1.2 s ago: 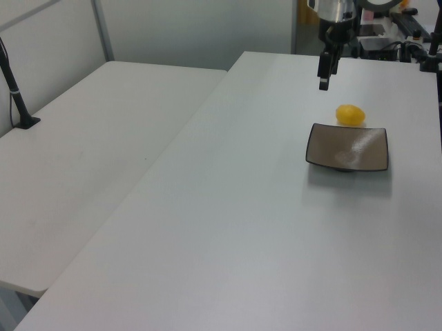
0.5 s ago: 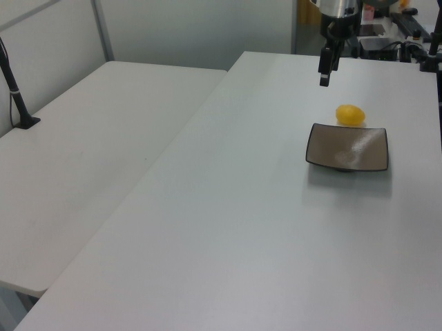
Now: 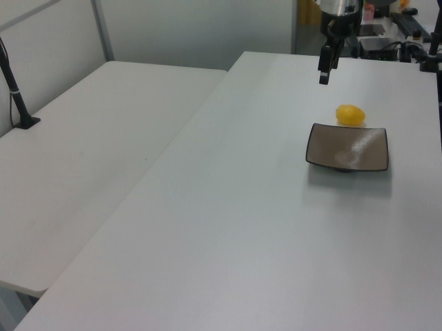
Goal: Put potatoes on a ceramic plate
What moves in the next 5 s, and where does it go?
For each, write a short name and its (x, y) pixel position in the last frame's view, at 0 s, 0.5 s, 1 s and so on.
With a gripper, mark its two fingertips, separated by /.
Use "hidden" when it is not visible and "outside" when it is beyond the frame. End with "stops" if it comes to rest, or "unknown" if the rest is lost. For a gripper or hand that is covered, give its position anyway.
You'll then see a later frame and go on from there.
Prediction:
yellow potato: (350, 115) (350, 115) (350, 115) (350, 115) (350, 115) (351, 115) (353, 114) (353, 110) (348, 98) (338, 88) (332, 96)
gripper: (333, 70)/(324, 84) (334, 59)/(328, 74) (341, 51)/(332, 65) (350, 64)/(339, 77) (353, 82)/(341, 95) (355, 95)/(343, 109) (359, 104)/(348, 117) (358, 107)/(350, 116) (352, 94)/(344, 103) (339, 79)/(330, 86) (334, 92)/(326, 100)

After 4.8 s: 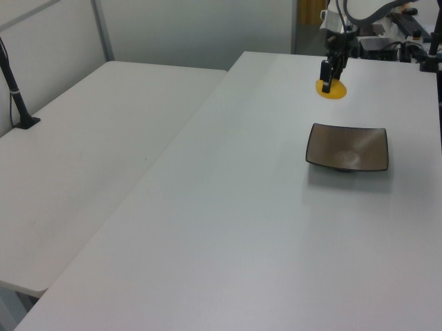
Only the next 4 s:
yellow potato: (331, 88) (333, 112) (340, 140) (350, 148) (355, 143) stops
gripper: (335, 85)/(326, 92) (335, 108)/(329, 117) (339, 118)/(332, 128) (341, 111)/(332, 124) (362, 78)/(354, 91) (347, 60)/(339, 73) (337, 74)/(329, 90) (336, 72)/(328, 88) (333, 71)/(325, 87)

